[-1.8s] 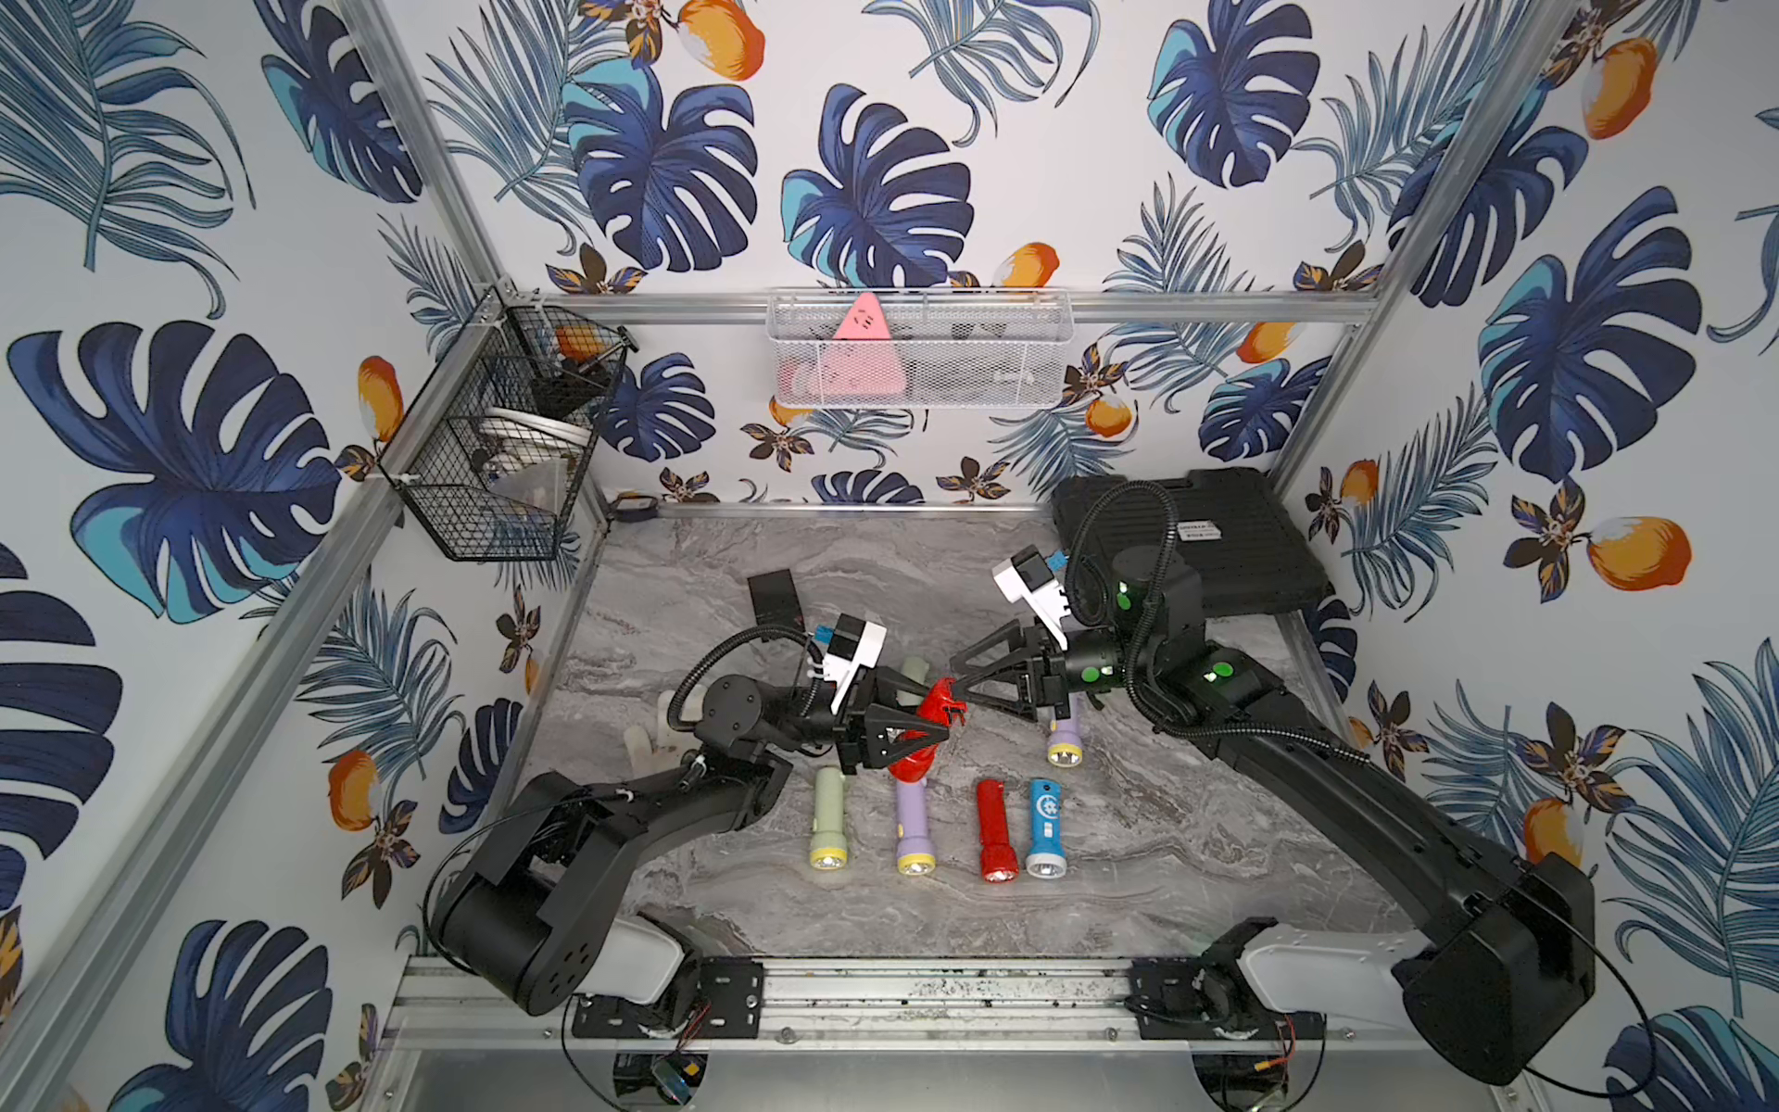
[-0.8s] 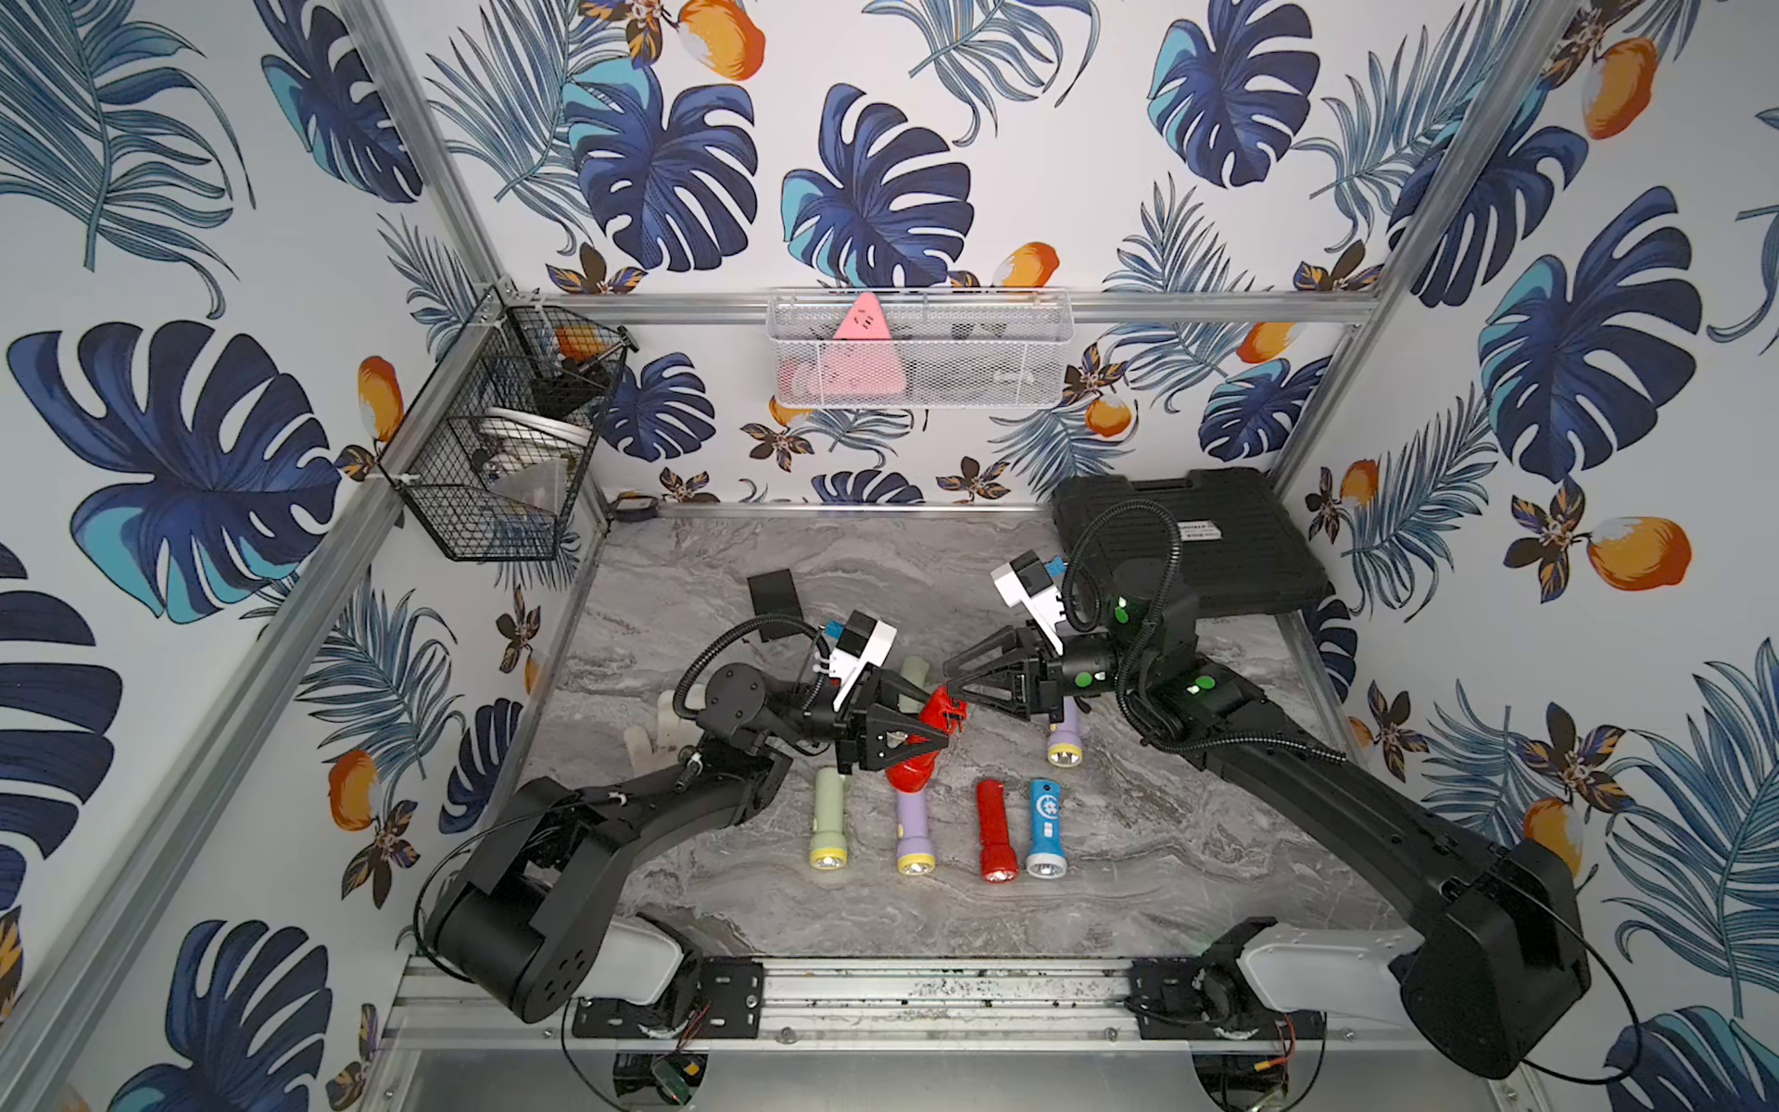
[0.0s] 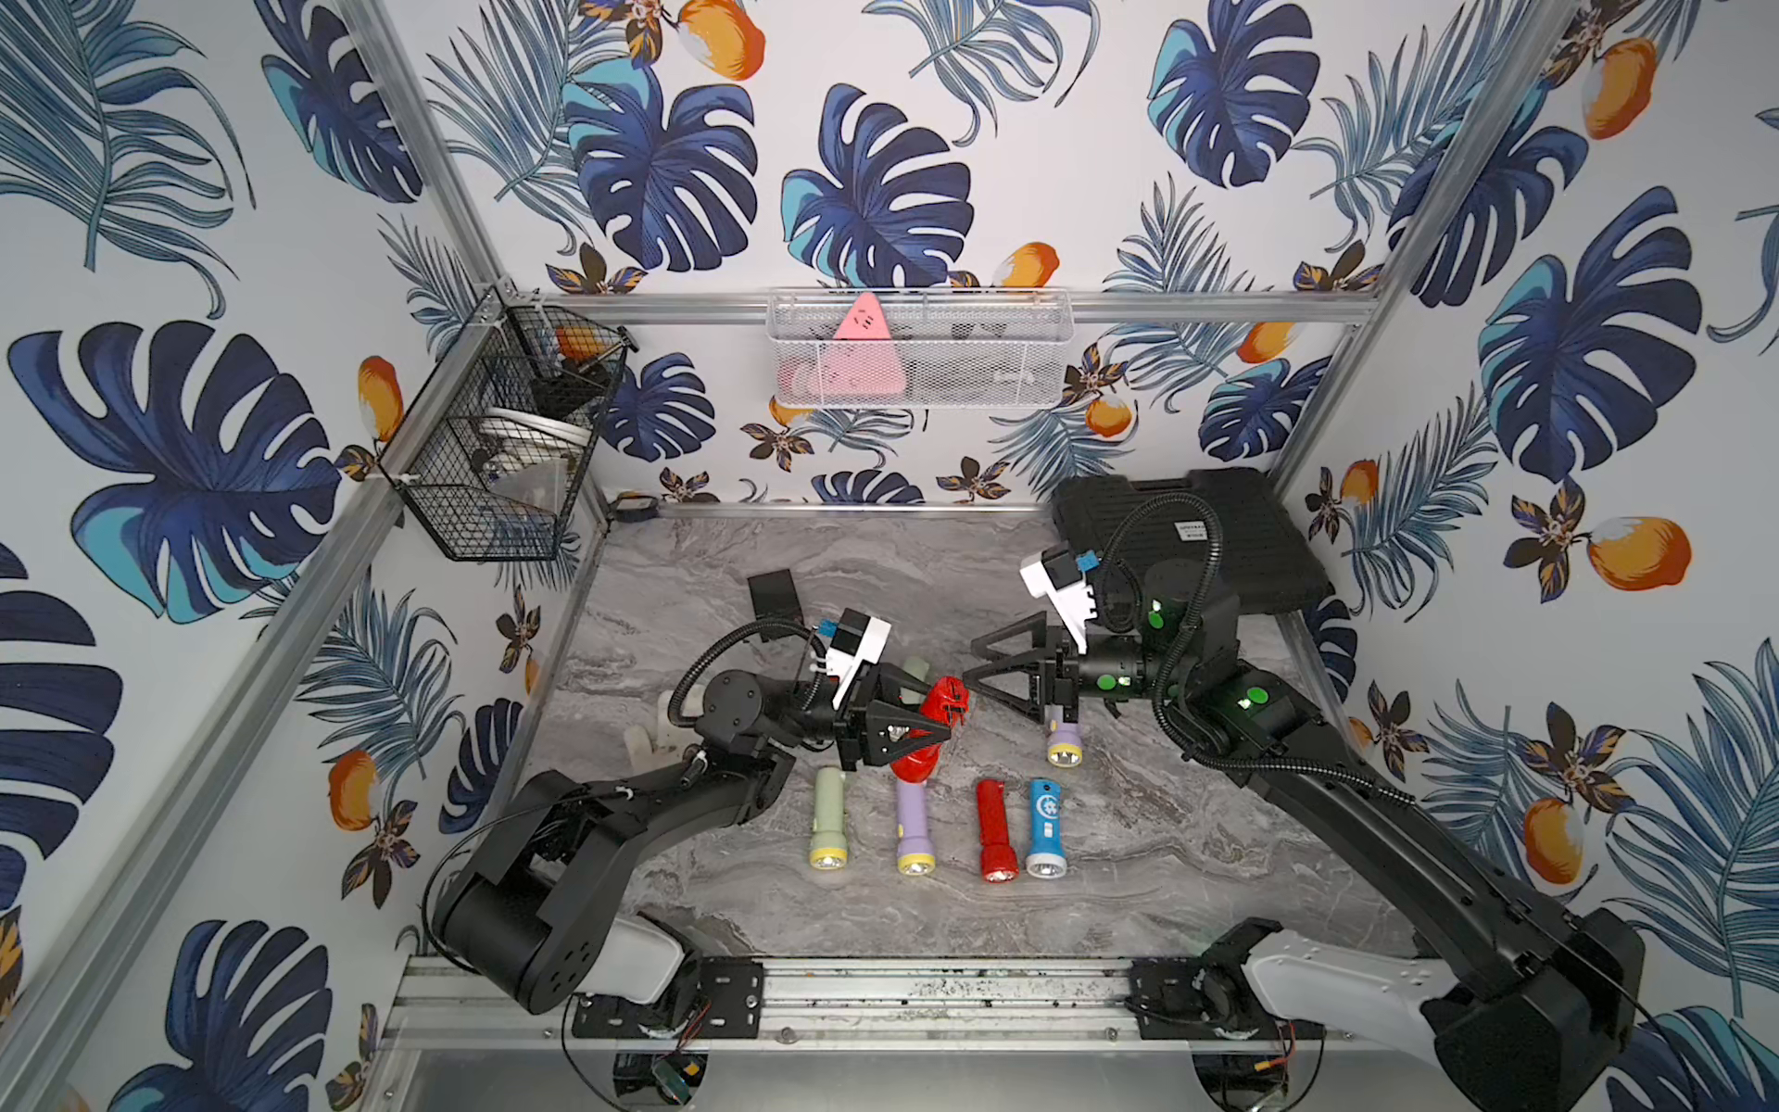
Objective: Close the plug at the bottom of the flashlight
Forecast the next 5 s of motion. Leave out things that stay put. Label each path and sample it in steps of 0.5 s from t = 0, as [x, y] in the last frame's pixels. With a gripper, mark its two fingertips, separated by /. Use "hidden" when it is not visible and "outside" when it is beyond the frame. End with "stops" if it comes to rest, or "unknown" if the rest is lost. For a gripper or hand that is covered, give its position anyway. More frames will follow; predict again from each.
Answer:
red flashlight: [931, 728] [928, 730] [926, 733] [928, 736] [928, 734] [931, 728] [934, 723] [956, 692] [965, 699] [973, 705] [979, 708]
robot's left gripper: [954, 706]/[949, 732] [954, 705]/[949, 730] [954, 708]/[949, 732] [957, 709]/[950, 733] [957, 709]/[950, 733] [958, 701]/[952, 724] [956, 696]/[950, 722] [975, 667]/[979, 683] [984, 690]/[1005, 697] stops
robot's right gripper: [964, 678]/[972, 649] [955, 692]/[959, 662] [947, 692]/[948, 667] [943, 687]/[941, 673] [941, 676]/[940, 670] [949, 664]/[951, 647] [983, 635]/[1019, 615] [1068, 629]/[1129, 640] [1120, 639]/[1174, 673] stops

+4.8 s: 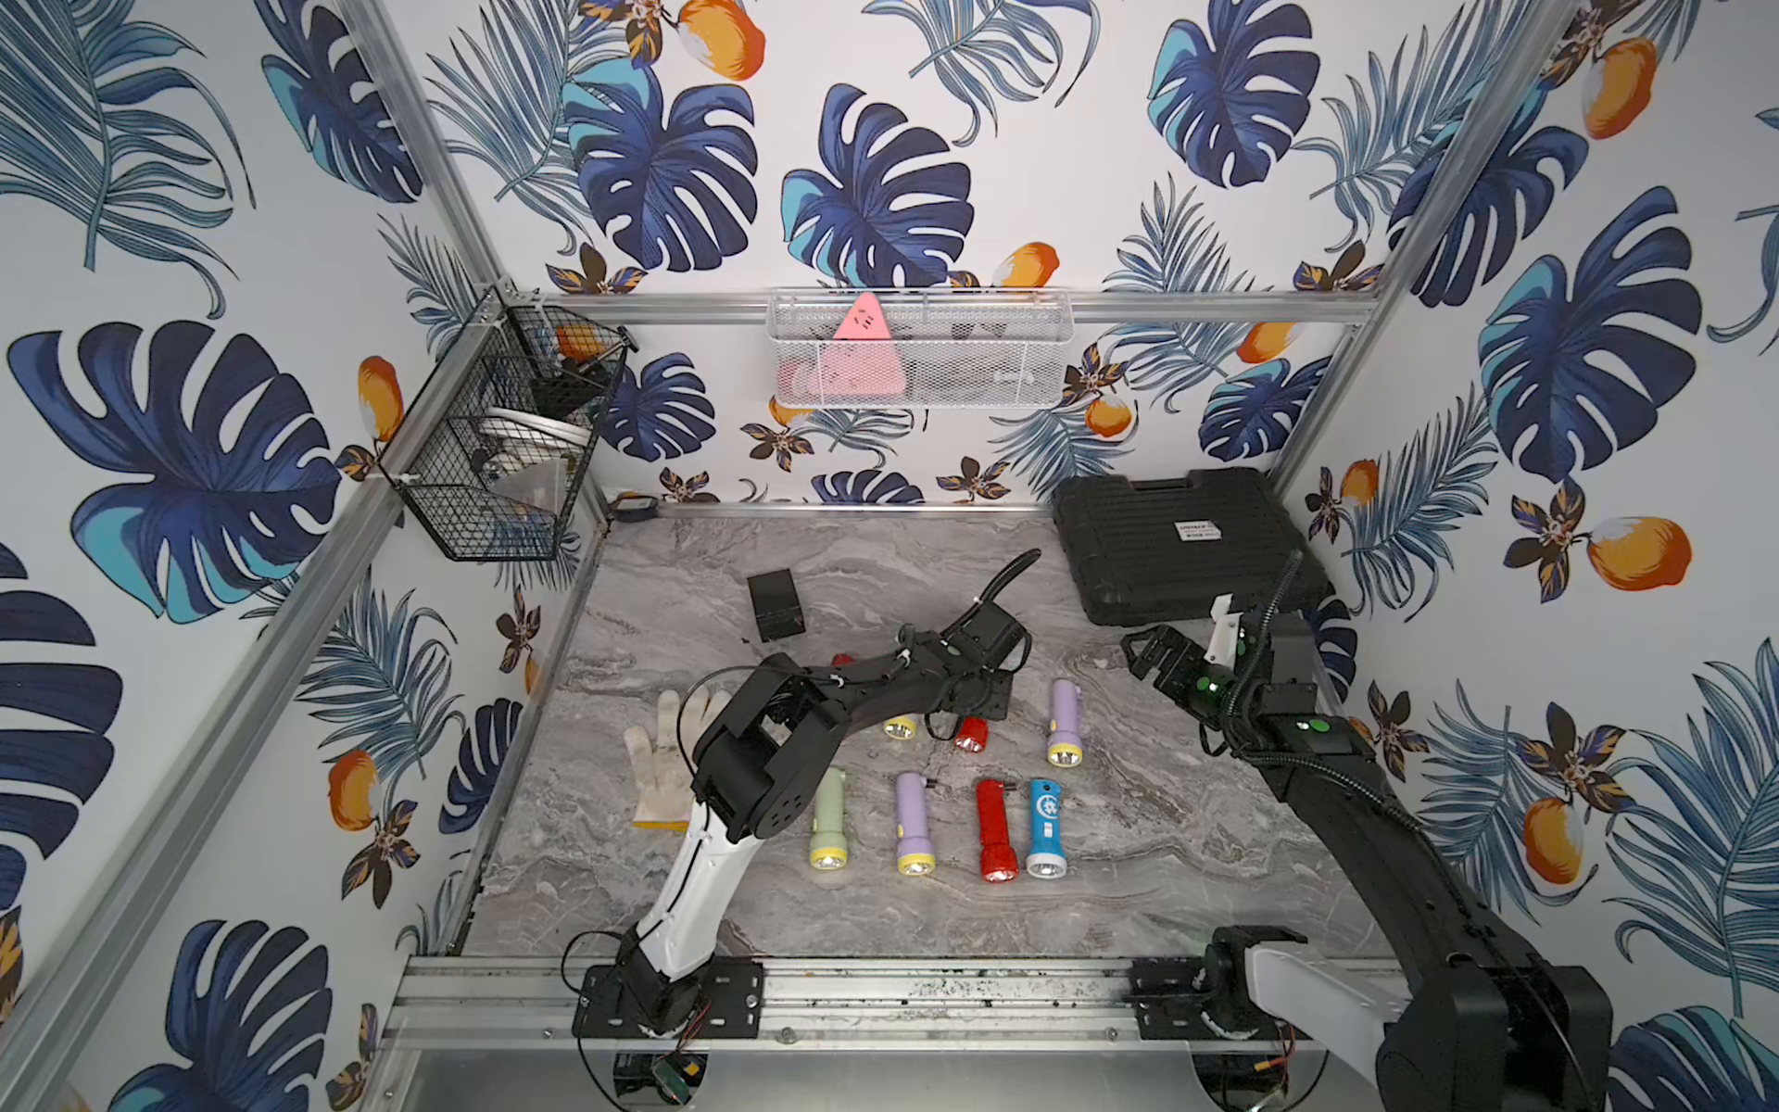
purple flashlight: [1065, 723] [1065, 723] [1065, 723] [1065, 723] [1063, 722] [1060, 710] [1034, 682] [961, 685] [915, 692] [917, 702] [917, 708]
robot's left gripper: [973, 695]/[997, 699] [968, 689]/[1007, 697] [1028, 683]/[1070, 694] [1043, 718]/[1085, 735] [1054, 711]/[1077, 722] [1066, 691]/[1089, 702] [1036, 664]/[1060, 678] [964, 677]/[981, 694] [929, 669]/[935, 694] [936, 683]/[936, 707] [939, 687]/[937, 711]
robot's right gripper: [1125, 640]/[1175, 676] [1125, 639]/[1175, 675] [1144, 637]/[1197, 676] [1156, 636]/[1210, 676] [1156, 636]/[1210, 676] [1164, 624]/[1217, 666] [1163, 600]/[1215, 639] [1087, 595]/[1123, 616] [1004, 649]/[1022, 631] [965, 669]/[972, 644] [948, 674]/[951, 649]

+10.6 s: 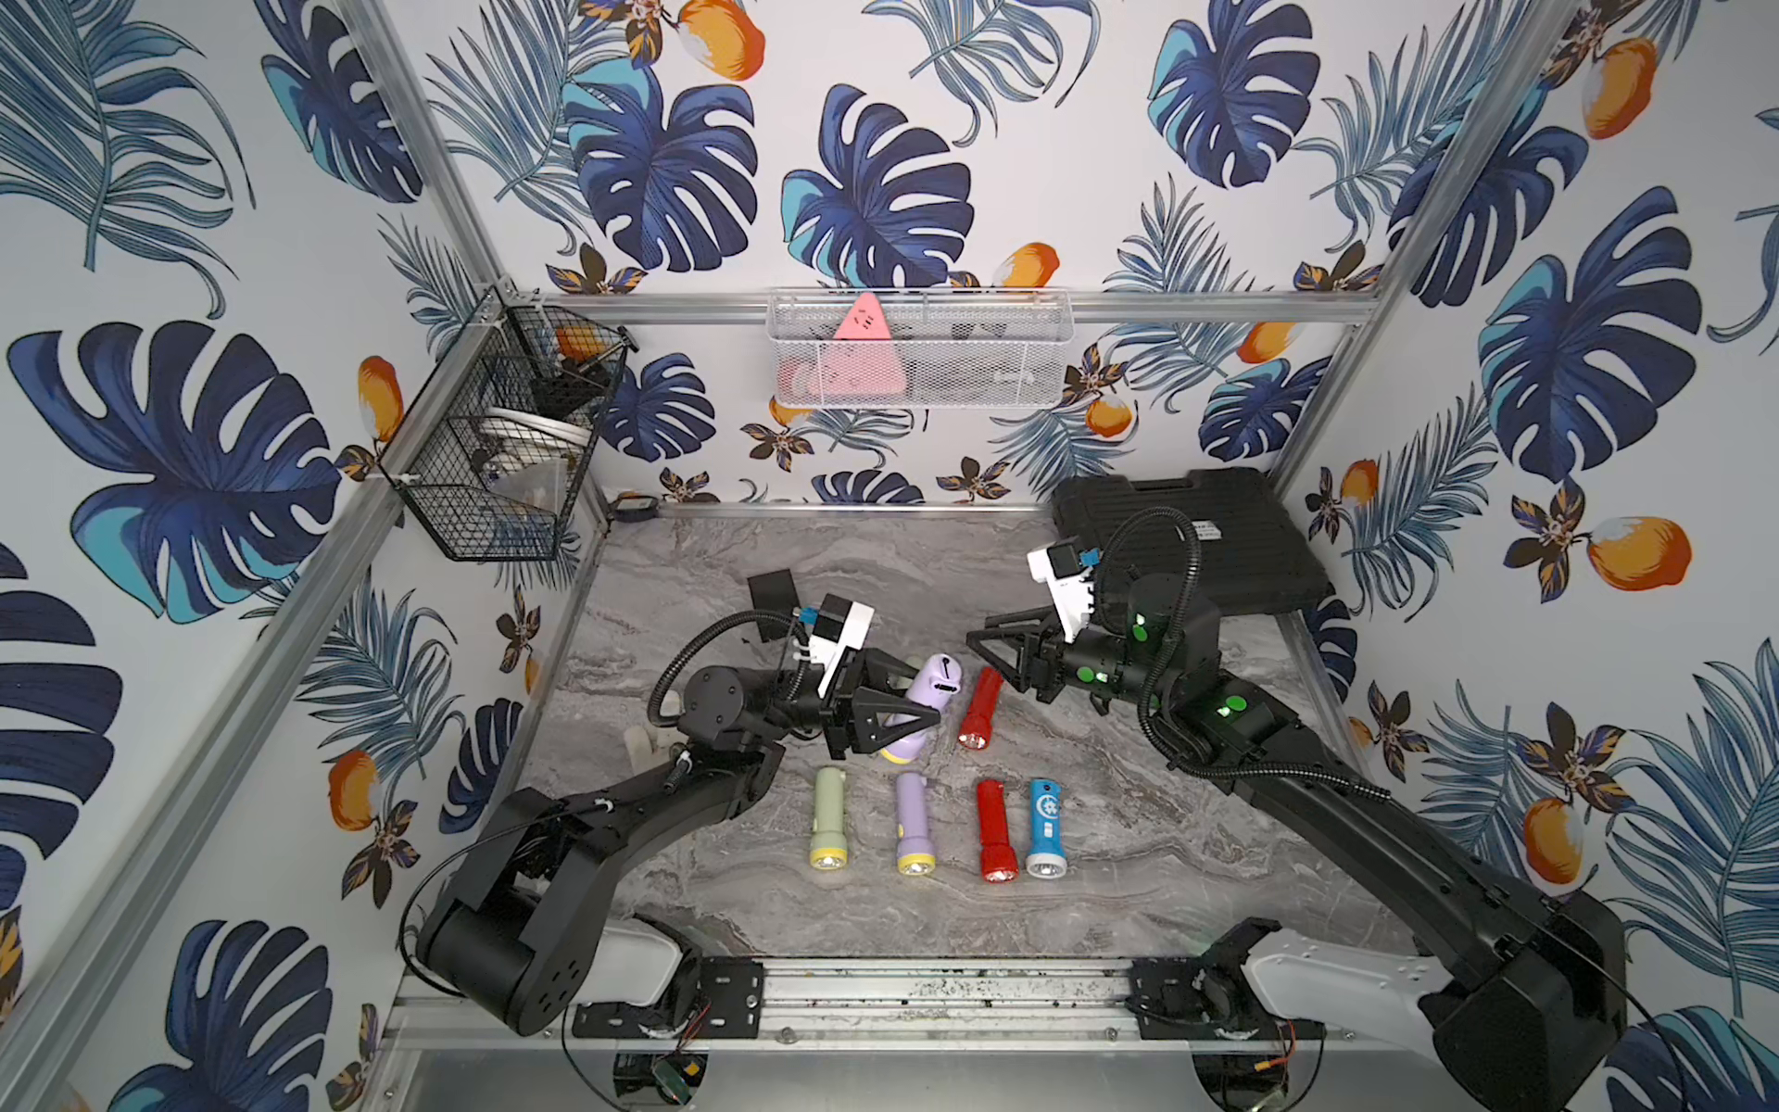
purple flashlight: [920, 709] [932, 702] [915, 693] [841, 682] [782, 686] stops
robot's left gripper: [942, 689]/[938, 715] [941, 682]/[941, 709] [932, 674]/[947, 694] [832, 658]/[856, 667] [775, 671]/[799, 673] [780, 683]/[804, 685] [779, 689]/[802, 690] [760, 660]/[808, 660] [760, 704]/[812, 704] [789, 797]/[845, 804] [804, 815]/[857, 825]
robot's right gripper: [968, 637]/[986, 624] [996, 630]/[1038, 620] [1005, 631]/[1064, 625] [1048, 618]/[1106, 631] stops

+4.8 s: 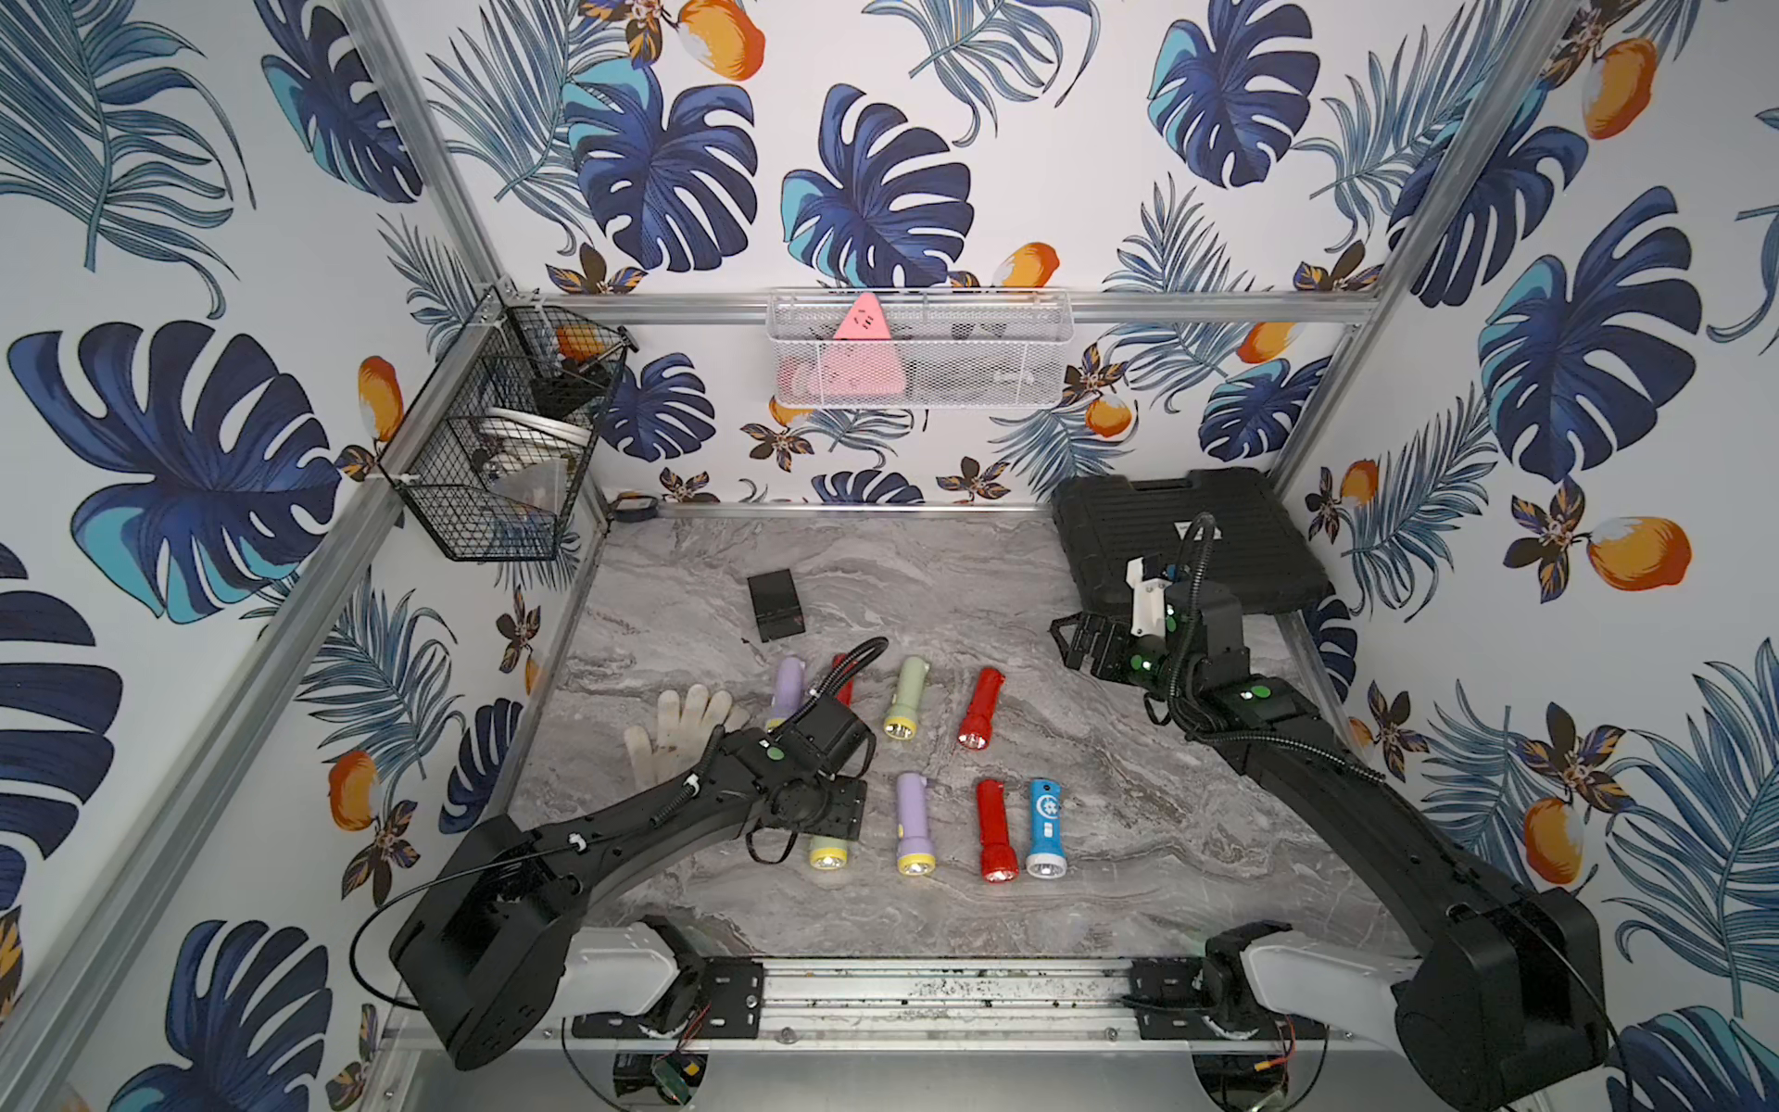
pale green flashlight: [828, 820] [828, 820] [828, 815] [862, 734] [895, 686] [915, 681] [926, 697] [926, 704] stops
robot's left gripper: [801, 809]/[855, 818] [803, 809]/[852, 820] [821, 809]/[842, 814] [854, 723]/[880, 733] [913, 667]/[935, 683] [927, 656]/[938, 681] [941, 677]/[945, 704] [944, 684]/[946, 713] stops
robot's right gripper: [1054, 625]/[1111, 639] [1054, 625]/[1112, 639] [1056, 624]/[1114, 638] [1053, 625]/[1111, 638] [1042, 618]/[1093, 622] [995, 639]/[1028, 616] [964, 658]/[977, 623] [947, 667]/[953, 637] [943, 672]/[946, 649] [935, 671]/[935, 656] [930, 664]/[930, 657]

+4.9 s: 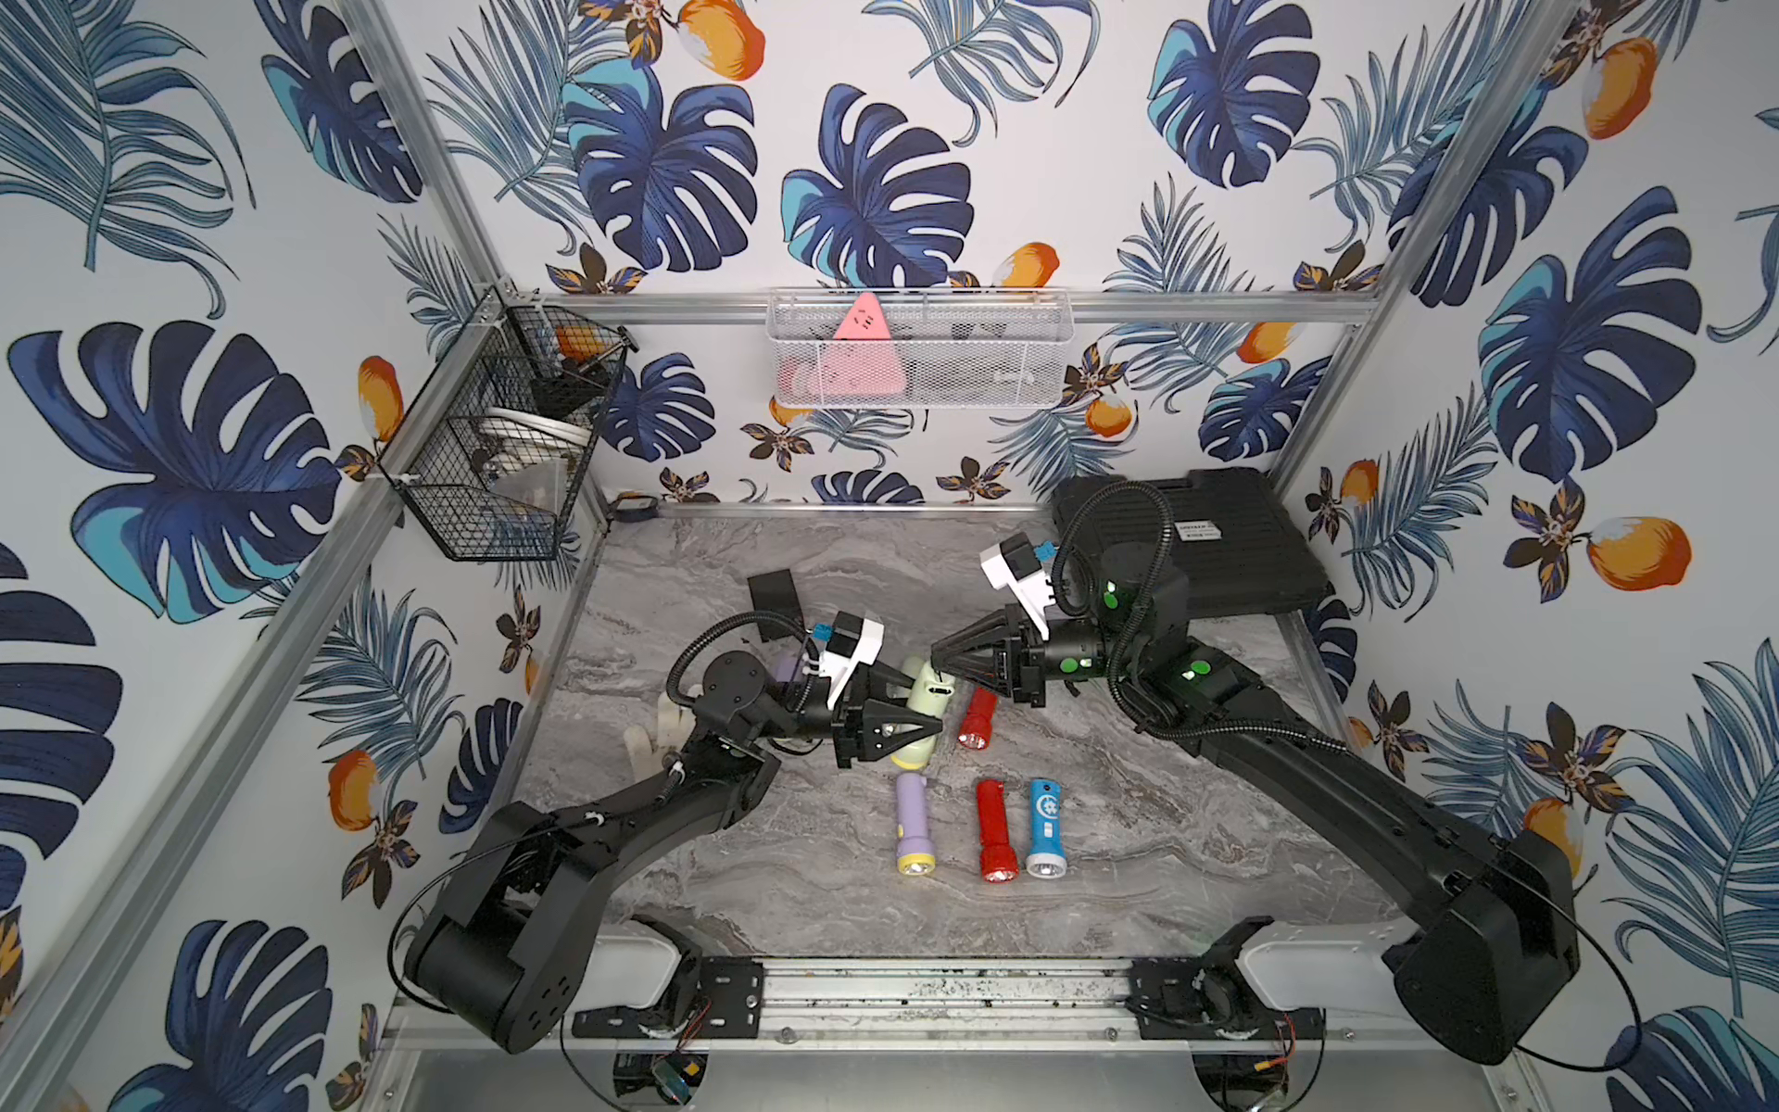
pale green flashlight: [923, 717] [918, 713] [917, 701] [915, 688] [882, 703] [817, 759] [803, 818] [801, 832] stops
robot's left gripper: [942, 697]/[941, 723] [936, 695]/[936, 720] [935, 685]/[936, 710] [935, 668]/[936, 698] [893, 683]/[911, 703] [808, 756]/[834, 760] [797, 817]/[824, 817] [791, 829]/[818, 829] [786, 828]/[823, 829] [797, 781]/[845, 783] [868, 808]/[921, 819]
robot's right gripper: [930, 665]/[931, 657] [928, 660]/[928, 657] [936, 646]/[937, 642] [967, 613]/[999, 587] [1009, 630]/[1075, 618] [1009, 635]/[1076, 627] stops

